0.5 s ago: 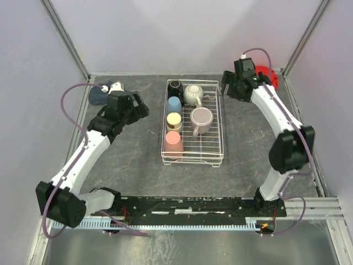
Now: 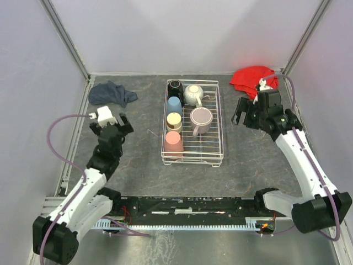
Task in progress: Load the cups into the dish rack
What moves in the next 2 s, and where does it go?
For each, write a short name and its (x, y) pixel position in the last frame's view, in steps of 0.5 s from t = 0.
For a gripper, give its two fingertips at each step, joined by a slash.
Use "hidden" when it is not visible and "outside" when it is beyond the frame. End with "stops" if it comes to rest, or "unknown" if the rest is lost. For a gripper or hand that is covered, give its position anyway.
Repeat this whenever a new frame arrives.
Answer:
robot's left gripper: (106, 124)/(125, 118) (105, 140)/(122, 135) (108, 126)/(125, 122) stops
robot's right gripper: (233, 119)/(251, 123) (235, 127)/(253, 130) (244, 134)/(262, 135) (243, 129)/(261, 130) (243, 126)/(260, 127)

